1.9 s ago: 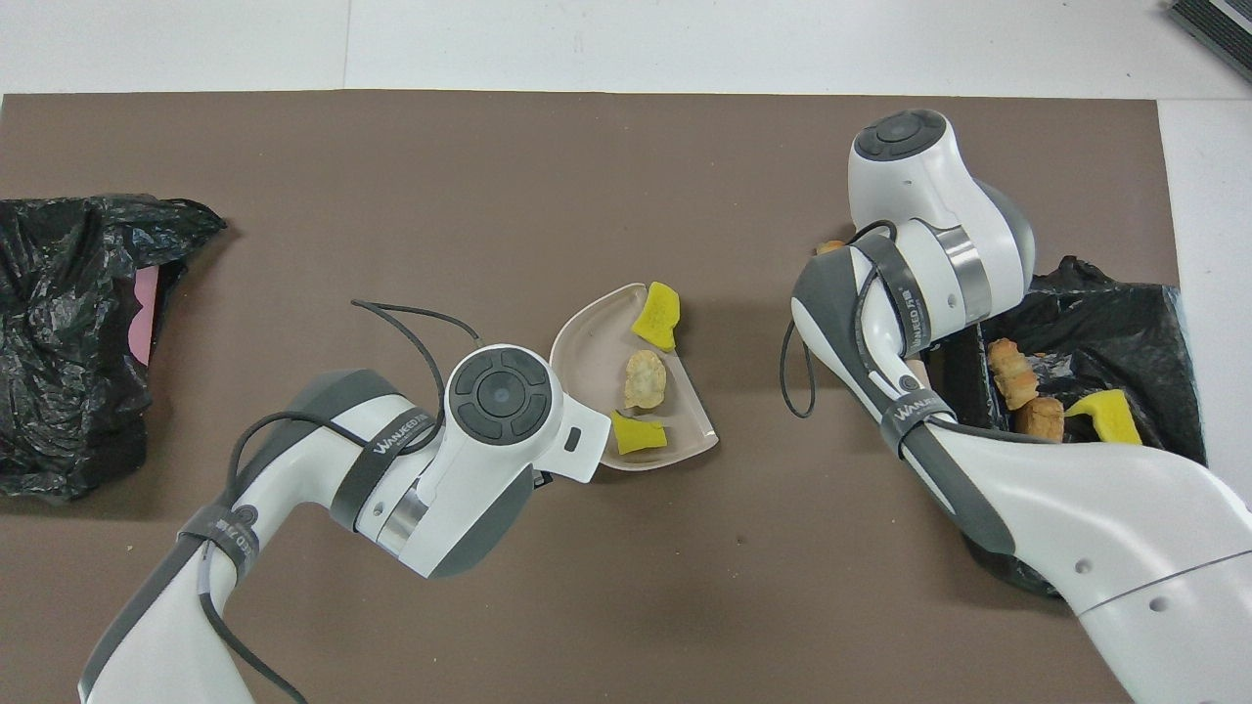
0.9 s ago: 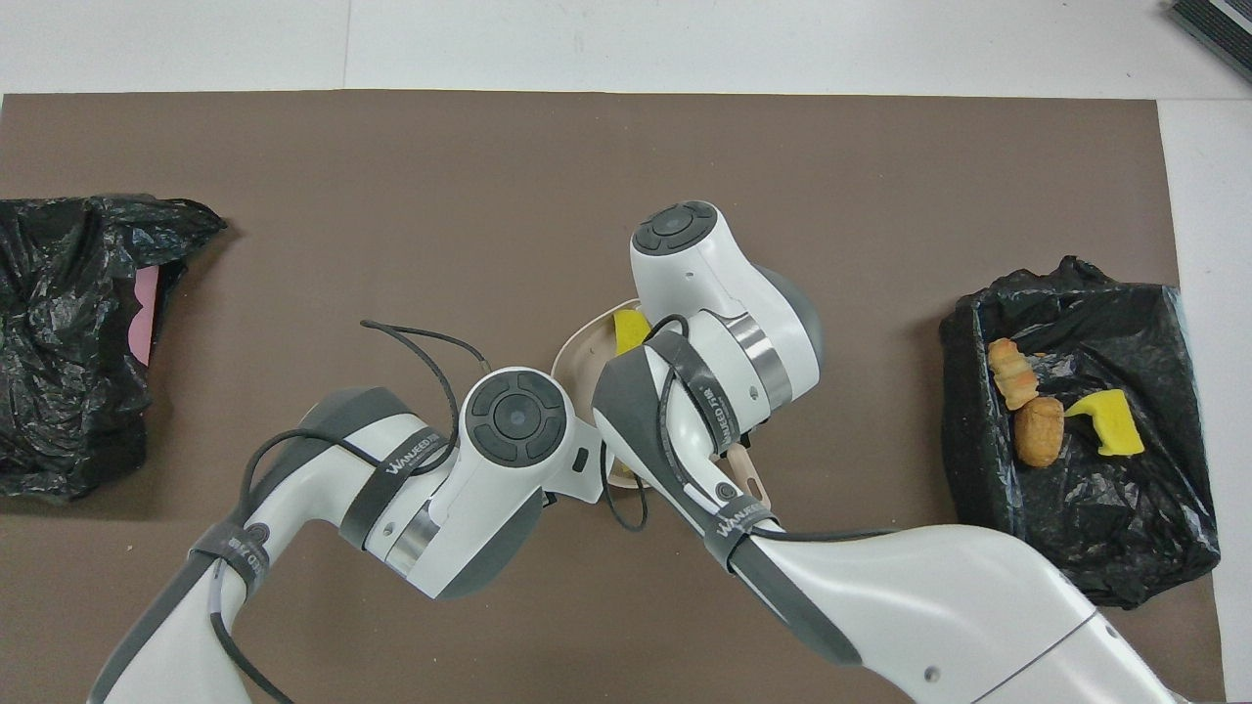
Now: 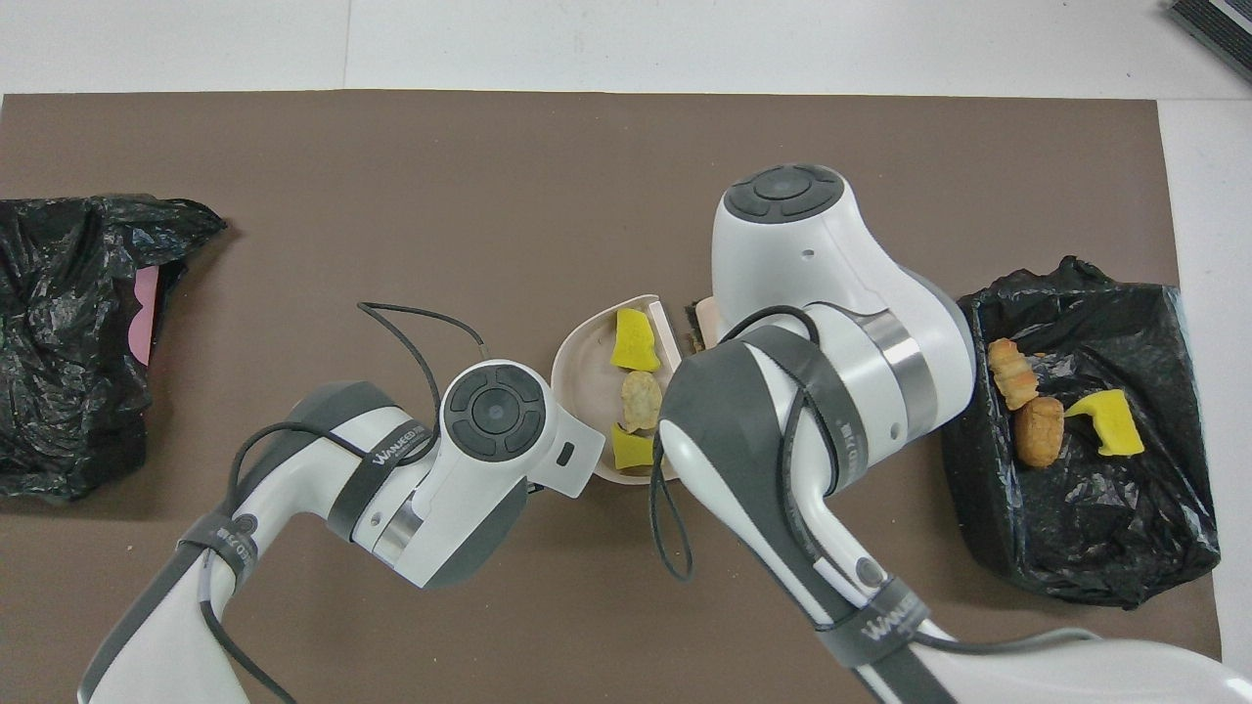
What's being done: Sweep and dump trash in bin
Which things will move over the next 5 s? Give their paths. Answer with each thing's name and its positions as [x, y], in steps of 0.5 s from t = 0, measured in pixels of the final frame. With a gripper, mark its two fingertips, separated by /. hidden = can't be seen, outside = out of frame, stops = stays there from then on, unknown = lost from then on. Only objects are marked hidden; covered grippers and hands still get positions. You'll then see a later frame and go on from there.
beige dustpan: [597, 393] [589, 397] [581, 412] [584, 407] [585, 397] [554, 376] [481, 334] [366, 287] [198, 286] [49, 302] [14, 316]
beige hand brush: [739, 403] [837, 346] [775, 377] [716, 415] [653, 461] [688, 454] hidden hidden hidden [593, 616] hidden
large yellow sponge piece: [634, 340] [607, 340] [601, 357] [607, 354] [612, 346] [574, 319] [505, 277] [395, 228] [237, 225] [72, 242] [21, 253]
small yellow sponge piece: [632, 448] [610, 450] [605, 469] hidden hidden [563, 424] [485, 386] [372, 347] [208, 348] [40, 365] hidden
pale food nugget: [640, 401] [616, 401] [610, 416] [603, 413] [587, 403] [541, 374] [466, 334] [356, 293] [196, 289] [29, 304] hidden
orange striped bread piece: hidden [716, 356] [709, 358] [672, 375] [619, 402] [593, 374] [522, 334] [412, 293] [253, 293] [89, 308] [27, 313]
robot's left gripper: [519, 446]/[511, 423] [489, 448]/[481, 425] [484, 465]/[476, 441] [493, 463]/[485, 439] [507, 446]/[501, 422] [463, 414]/[459, 390] [381, 367]/[377, 343] [256, 323]/[254, 297] [79, 317]/[78, 290] outside outside
robot's right gripper: [782, 479]/[759, 486] [860, 413]/[839, 418] [804, 435]/[784, 441] [745, 483]/[726, 489] [692, 525]/[672, 532] [724, 530]/[702, 536] [665, 581]/[642, 581] [637, 669]/[615, 670] outside [600, 702]/outside [602, 679]/[577, 679]

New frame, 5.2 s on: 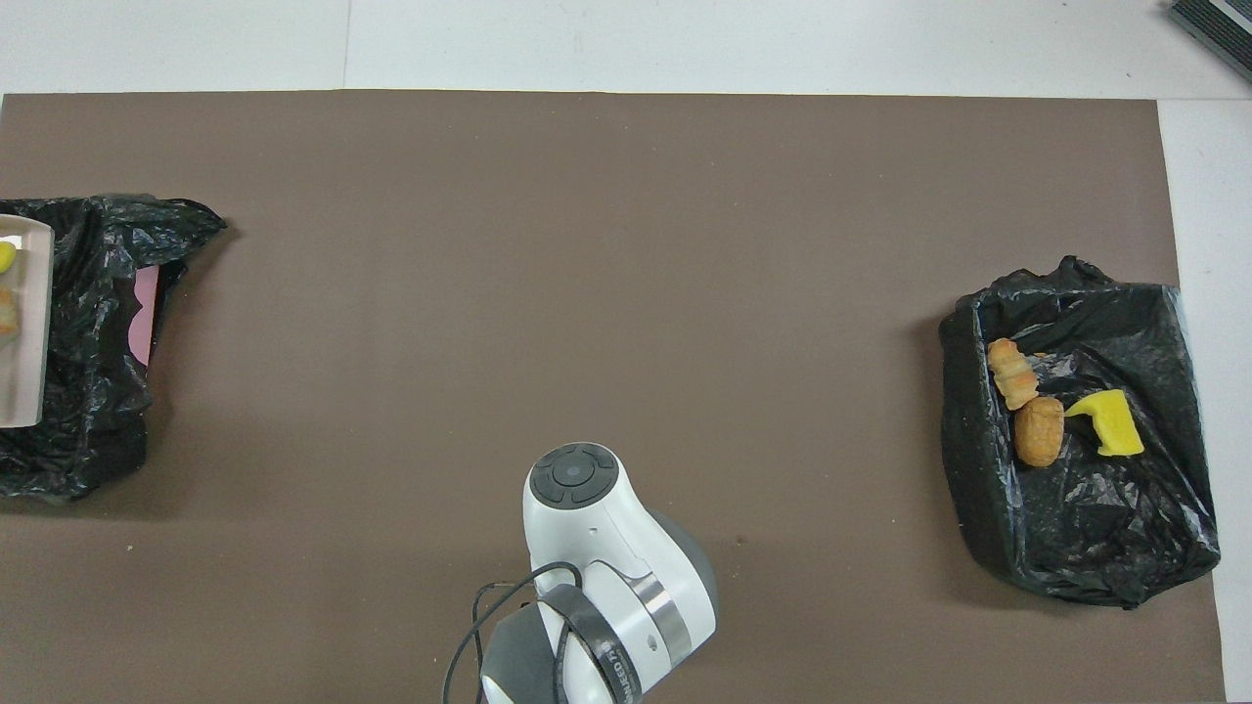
beige dustpan: [0, 323] hidden hidden hidden hidden [150, 348] [328, 336] [501, 339] [581, 339] stops
pale food nugget: hidden [8, 317] [9, 331] [10, 342] hidden hidden hidden [10, 342] [10, 342] [10, 342] hidden
orange striped bread piece: [0, 315] [34, 316] [61, 319] [61, 319] hidden hidden hidden [61, 319] [61, 319] [61, 319] hidden
robot's left gripper: outside outside outside outside outside [27, 441]/[0, 419] [270, 433]/[242, 418] [487, 436]/[461, 428] [572, 420]/[547, 416] [583, 391]/[536, 387] [509, 323]/[430, 330]
robot's right gripper: [605, 655]/[573, 654] [633, 567]/[570, 565] [811, 425]/[717, 407] [1018, 356]/[913, 327] [1168, 356]/[1053, 335] [1206, 336]/[1084, 322] [1193, 339]/[1073, 326] stops

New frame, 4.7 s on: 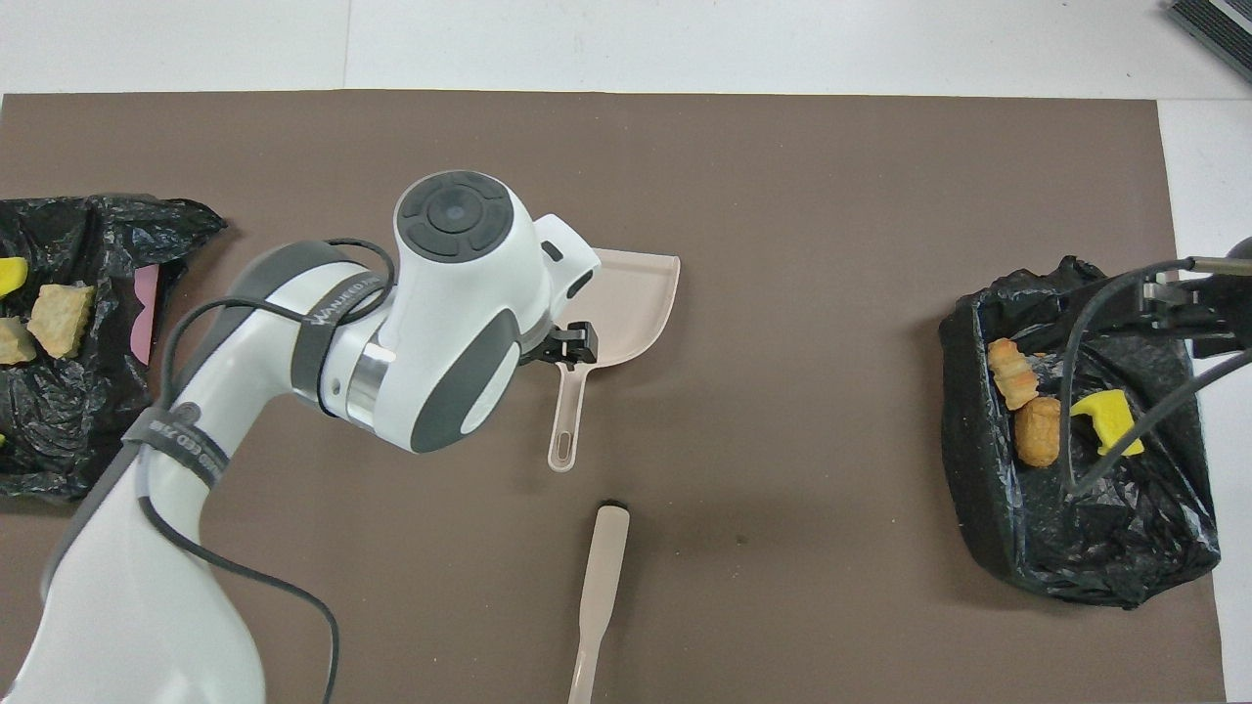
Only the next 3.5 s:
robot's left gripper: [565, 359]/[487, 358] [454, 292]/[375, 302] [316, 248]/[234, 256] [248, 257]/[157, 262] [203, 306]/[102, 304] [174, 331]/[68, 327] [142, 336]/[28, 331] [141, 338]/[27, 334]

